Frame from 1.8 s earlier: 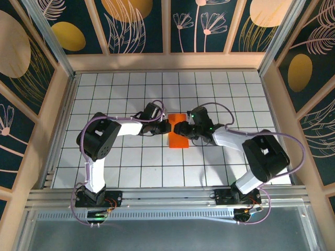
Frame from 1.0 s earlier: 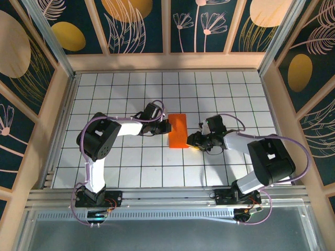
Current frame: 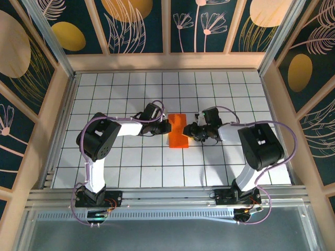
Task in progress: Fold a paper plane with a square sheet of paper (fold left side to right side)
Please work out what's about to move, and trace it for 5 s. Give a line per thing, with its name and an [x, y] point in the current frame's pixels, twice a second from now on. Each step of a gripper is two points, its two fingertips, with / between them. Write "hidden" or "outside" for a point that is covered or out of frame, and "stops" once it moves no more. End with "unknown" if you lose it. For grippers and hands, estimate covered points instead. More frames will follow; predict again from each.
robot's left gripper: [172, 128]/[172, 127] [172, 127]/[172, 127] [165, 125]/[169, 125] [176, 138]/[185, 143] [183, 139]/[193, 147] [185, 140]/[186, 141] [185, 135]/[185, 135] [183, 135]/[183, 135] [182, 137]/[182, 137] stops
robot's right gripper: [182, 133]/[186, 134] [183, 128]/[185, 129] [185, 128]/[185, 128] [185, 129]/[185, 129] [185, 128]/[185, 128] [185, 128]/[185, 128] [187, 118]/[191, 120] [197, 127]/[197, 127] [187, 143]/[187, 143] [187, 146]/[187, 146] [187, 146]/[187, 146]

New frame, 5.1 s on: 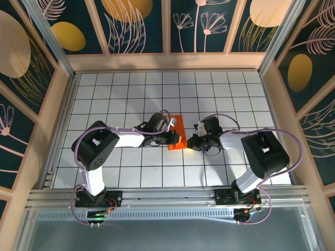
robot's left gripper: [181, 138]/[181, 138] [176, 137]/[176, 137] [173, 133]/[173, 133] [172, 132]/[172, 132] stops
robot's right gripper: [186, 146]/[186, 146] [186, 145]/[186, 145] [186, 145]/[186, 145] [186, 145]/[186, 145] [186, 145]/[186, 145] [185, 145]/[186, 145] [185, 145]/[186, 145] [186, 143]/[186, 143] [179, 135]/[179, 135] [174, 131]/[174, 131] [175, 132]/[175, 132]

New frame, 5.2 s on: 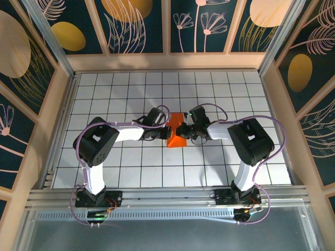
robot's left gripper: [171, 132]/[171, 132] [169, 131]/[171, 131] [168, 127]/[169, 127] [173, 139]/[173, 139] [173, 141]/[173, 141] stops

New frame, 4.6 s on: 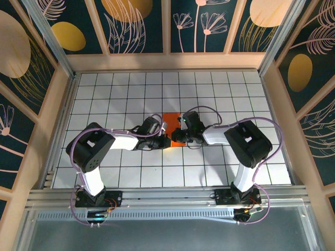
robot's left gripper: [172, 143]/[172, 143] [172, 143]/[172, 143] [172, 142]/[172, 142] [172, 143]/[172, 143] [173, 142]/[173, 142] [177, 138]/[177, 138] [178, 137]/[178, 137] [177, 136]/[177, 136] [176, 135]/[176, 135] [173, 141]/[173, 141] [172, 145]/[172, 145]
robot's right gripper: [172, 137]/[172, 137] [175, 134]/[175, 134] [181, 129]/[181, 129] [188, 124]/[188, 124] [177, 131]/[177, 131] stops

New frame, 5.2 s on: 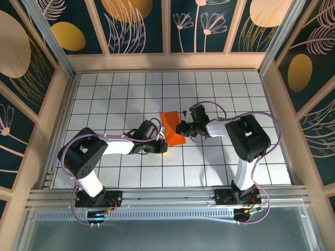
orange paper: [173, 129] [173, 129] [173, 129] [171, 128] [169, 128] [169, 129] [170, 125] [170, 120] [173, 110] [176, 101] [173, 100]
robot's left gripper: [169, 147]/[169, 147] [160, 130]/[166, 129] [166, 128]/[170, 127] [166, 125]/[167, 125] [165, 125]/[165, 125] [164, 127]/[164, 127] [161, 129]/[163, 128] [147, 117]/[156, 115] [156, 111]/[164, 109] [175, 111]/[178, 109] [177, 109]/[178, 108]
robot's right gripper: [176, 131]/[176, 131] [178, 118]/[187, 119] [183, 123]/[192, 126] [179, 124]/[188, 126] [172, 123]/[179, 125] [168, 122]/[173, 124] [168, 123]/[171, 124] [172, 115]/[172, 115] [183, 96]/[183, 96] [184, 97]/[184, 97] [183, 99]/[183, 99]

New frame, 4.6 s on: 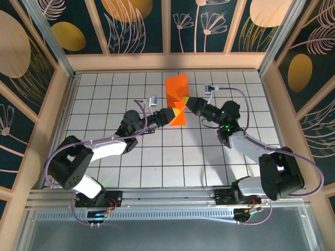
orange paper: [177, 99] [172, 100] [166, 101] [160, 106] [159, 124] [162, 132] [167, 131] [171, 130] stops
robot's left gripper: [177, 110]/[179, 108] [177, 109]/[178, 108] [172, 106]/[172, 106] [156, 112]/[157, 112] [154, 132]/[154, 132] [167, 133]/[173, 134] [174, 129]/[184, 130] [163, 118]/[170, 114] [159, 119]/[164, 114] [157, 122]/[163, 118] [158, 129]/[163, 126]
robot's right gripper: [183, 97]/[183, 97] [183, 99]/[183, 99] [190, 99]/[199, 100] [208, 112]/[226, 116] [212, 116]/[230, 121] [210, 117]/[227, 122] [205, 118]/[221, 122] [190, 124]/[197, 125] [179, 131]/[180, 131] stops

